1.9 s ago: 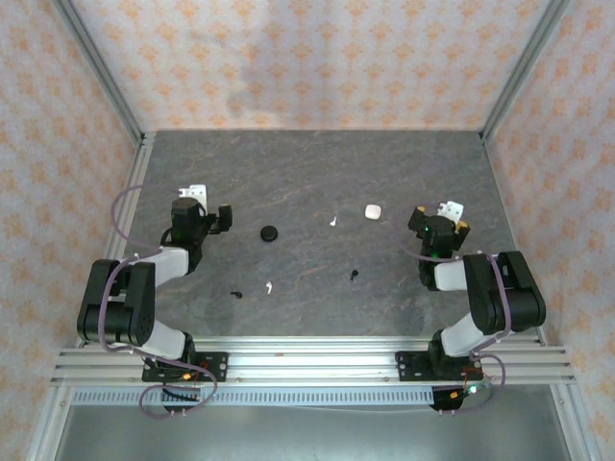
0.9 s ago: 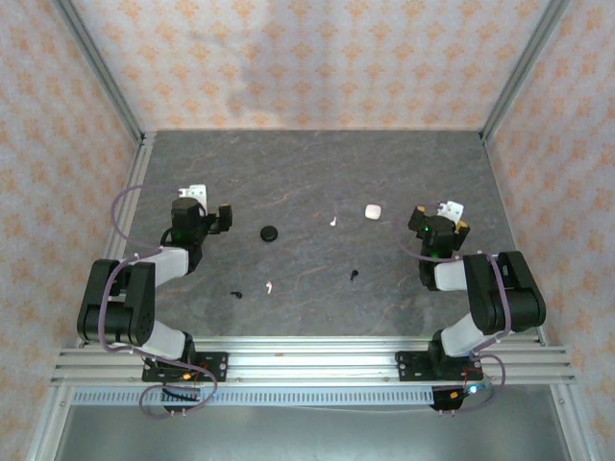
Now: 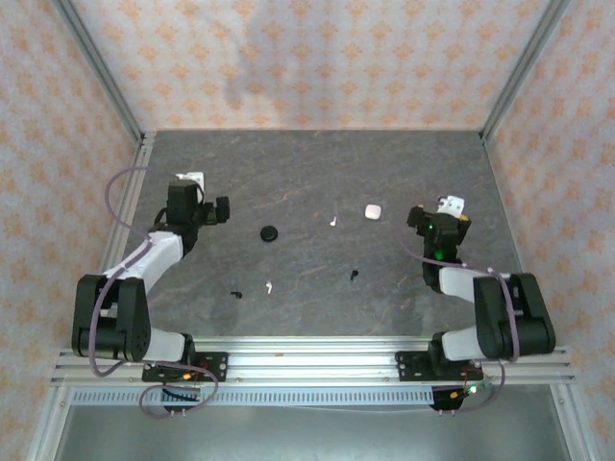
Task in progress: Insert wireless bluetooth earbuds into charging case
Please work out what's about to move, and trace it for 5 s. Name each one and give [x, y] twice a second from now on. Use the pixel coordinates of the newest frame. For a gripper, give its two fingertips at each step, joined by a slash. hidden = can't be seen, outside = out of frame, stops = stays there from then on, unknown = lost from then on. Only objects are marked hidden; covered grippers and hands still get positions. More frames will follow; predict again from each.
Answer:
round black charging case: [269, 233] [269, 233] hidden hidden hidden hidden hidden hidden hidden hidden [321, 169]
robot's left gripper: [186, 202]/[221, 201] [235, 213]/[265, 210] [255, 235]/[277, 232] [259, 237]/[274, 236] [267, 237]/[280, 240] [291, 231]/[302, 238] [309, 225]/[319, 232] [314, 224]/[324, 232] [310, 215]/[328, 226] [280, 187]/[315, 187] [277, 186]/[300, 180]
robot's right gripper: [418, 207]/[453, 211] [392, 189]/[423, 192] [372, 220]/[399, 224] [370, 224]/[395, 228] [361, 224]/[385, 228] [337, 214]/[353, 221] [318, 219]/[330, 226] [317, 222]/[324, 227] [316, 216]/[318, 217] [325, 190]/[327, 191] [322, 171]/[324, 173]

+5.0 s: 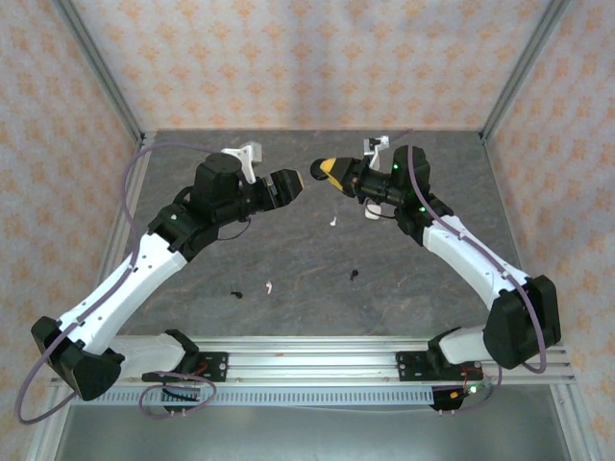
round black charging case: [321, 169] [325, 171] [325, 168] [321, 170] [318, 172] [322, 181] [321, 190] [321, 190] [322, 184] stops
robot's left gripper: [277, 186]/[300, 180] [297, 186]/[308, 175] [314, 173]/[319, 165] [324, 167]/[325, 165] [310, 170]/[310, 170] [314, 178]/[315, 179] [313, 185]/[314, 186] [314, 185]/[314, 186] [312, 176]/[319, 181] [313, 175]/[319, 180] [319, 181]/[323, 185]
robot's right gripper: [322, 171]/[324, 173] [326, 173]/[327, 175] [327, 171]/[328, 172] [328, 169]/[329, 171] [349, 160]/[353, 164] [328, 176]/[328, 175] [323, 185]/[323, 184] [322, 186]/[323, 186] [323, 179]/[324, 178] stops

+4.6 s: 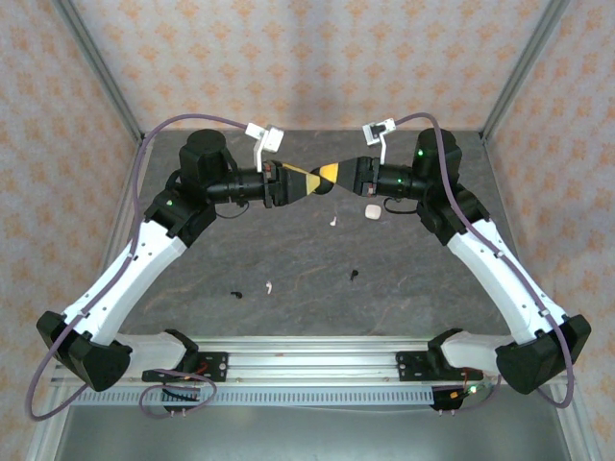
round black charging case: [322, 181] [323, 180] [323, 185] [317, 197] [292, 203] [245, 218] [222, 230] [209, 238] stops
robot's left gripper: [313, 176]/[319, 181] [320, 183]/[323, 185] [319, 188]/[319, 188] [313, 206]/[313, 207] [291, 207]/[292, 208] [238, 224]/[240, 225] [213, 240]/[215, 241] [204, 245]/[206, 246] stops
robot's right gripper: [324, 177]/[325, 176] [324, 176]/[325, 175] [325, 179]/[326, 178] [322, 190]/[326, 188] [323, 189]/[329, 189] [278, 246]/[286, 246] [235, 299]/[242, 297] [235, 301]/[246, 297] [235, 303]/[246, 298] [236, 301]/[245, 297] [240, 299]/[247, 295]

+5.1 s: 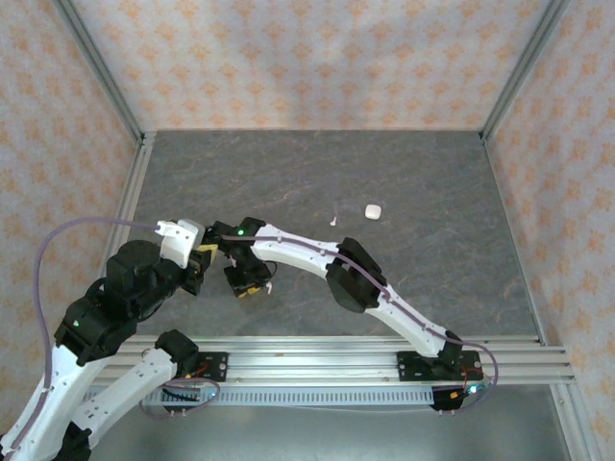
round black charging case: [209, 238] [210, 244] [210, 250] [212, 255] [214, 256] [214, 256] [217, 255] [248, 231] [271, 209] [284, 187] [283, 181]
black earbud: hidden hidden [246, 279] [246, 279] hidden hidden hidden [304, 197] [305, 185] [299, 170] hidden
robot's left gripper: [207, 245]/[208, 246] [208, 246]/[210, 247] [206, 259]/[208, 260] [209, 262]/[210, 263] [212, 263]/[213, 263] [212, 262]/[214, 263] [216, 263]/[217, 264] [239, 243]/[241, 244] [274, 210]/[275, 211] [282, 194]/[284, 195] [282, 187]/[283, 188]
robot's right gripper: [241, 296]/[248, 293] [268, 251]/[275, 248] [238, 285]/[246, 278] [242, 286]/[249, 279] [241, 287]/[248, 279] [240, 284]/[245, 279] [248, 280]/[249, 278] [288, 215]/[290, 215] [312, 173]/[314, 173] [298, 165]/[299, 165] [282, 179]/[283, 179]

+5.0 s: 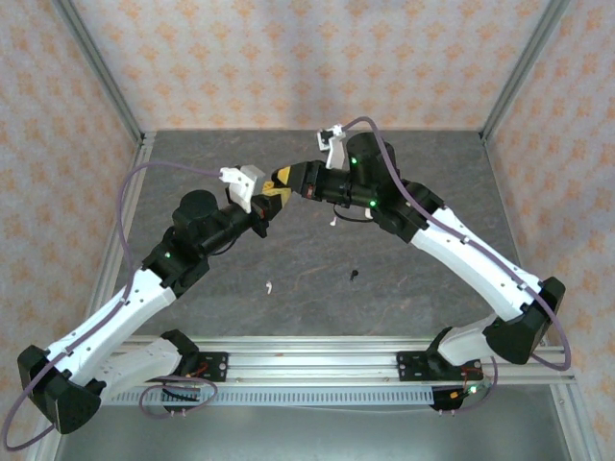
round black charging case: [283, 181] [282, 179] [282, 179] [282, 179] [282, 179] [282, 179] [281, 179] [279, 178] [277, 177] [275, 176] [263, 195]
robot's left gripper: [282, 187]/[283, 188] [281, 185]/[283, 186] [283, 185]/[284, 186] [282, 184]/[283, 185] [281, 184]/[282, 185] [281, 184]/[282, 185] [280, 184]/[281, 185] [279, 184]/[280, 185] [278, 184]/[280, 185] [274, 183]/[276, 184] [260, 200]/[261, 200]
robot's right gripper: [282, 179]/[283, 179] [284, 177]/[285, 177] [285, 170]/[286, 169] [283, 175]/[283, 174] [284, 175]/[285, 175] [283, 176]/[286, 176] [285, 178]/[287, 177] [284, 178]/[290, 177] [281, 179]/[289, 177] [287, 179]/[296, 177] [329, 195]/[339, 197]

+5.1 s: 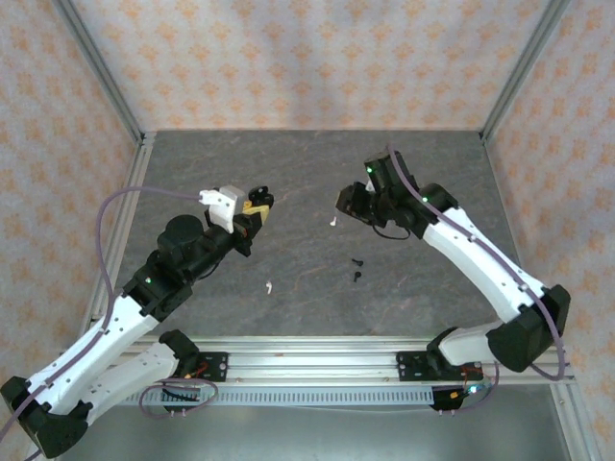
round black charging case: [260, 199] [260, 219] [258, 223] [260, 223] [261, 223] [261, 223] [262, 223] [270, 225] [284, 228] [294, 230] [296, 230]
robot's left gripper: [259, 205]/[261, 206] [259, 225]/[260, 226] [257, 229]/[259, 230] [259, 229]/[260, 229] [260, 229]/[261, 229] [260, 229]/[261, 229] [260, 229]/[262, 230] [275, 233]/[276, 234] [286, 234]/[287, 235] [291, 236]/[292, 237] [296, 237]/[297, 238]
robot's right gripper: [337, 206]/[347, 209] [346, 247]/[358, 253] [346, 252]/[360, 260] [351, 258]/[364, 267] [351, 259]/[362, 267] [350, 255]/[356, 259] [339, 244]/[348, 245] [344, 251]/[355, 253] [345, 256]/[356, 258] [348, 260]/[355, 260] [345, 250]/[348, 250]

